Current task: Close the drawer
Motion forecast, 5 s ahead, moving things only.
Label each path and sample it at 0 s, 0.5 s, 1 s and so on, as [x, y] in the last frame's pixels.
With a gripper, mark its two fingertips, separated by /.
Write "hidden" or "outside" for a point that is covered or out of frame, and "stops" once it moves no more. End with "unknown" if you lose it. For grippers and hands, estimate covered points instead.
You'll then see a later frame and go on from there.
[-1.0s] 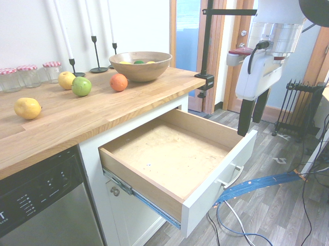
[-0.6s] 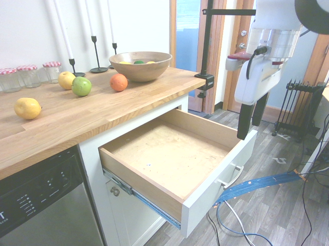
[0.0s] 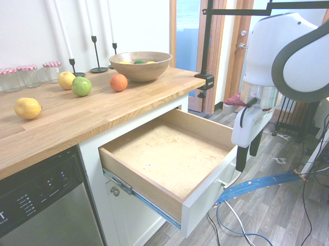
white wooden drawer: [176, 163] [176, 163] [176, 163] [176, 163] [176, 163] [176, 163] [175, 162] [171, 160] [162, 155] [151, 149] [143, 145]
gripper: [251, 152]/[241, 166] [253, 170]/[244, 184] [250, 177]/[242, 192] [244, 181]/[237, 196] [243, 180]/[236, 195] [243, 181]/[237, 193] [240, 184]/[238, 188] [233, 180]/[233, 181] [215, 174]/[215, 174] [193, 164]/[193, 164] [182, 155]/[182, 155]

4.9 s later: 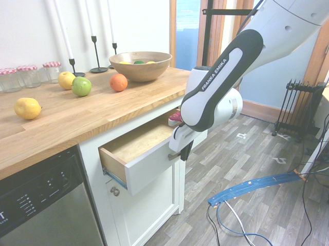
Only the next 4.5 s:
white wooden drawer: [144, 145] [139, 142] [136, 140] [132, 138] stops
gripper: [184, 157]/[184, 157] [177, 151]/[177, 151] [170, 147]/[170, 147] [164, 144]/[164, 144] [164, 142]/[164, 142] [165, 143]/[165, 143] [195, 139]/[195, 139] [233, 137]/[233, 137] [249, 138]/[249, 138] [253, 136]/[252, 137]

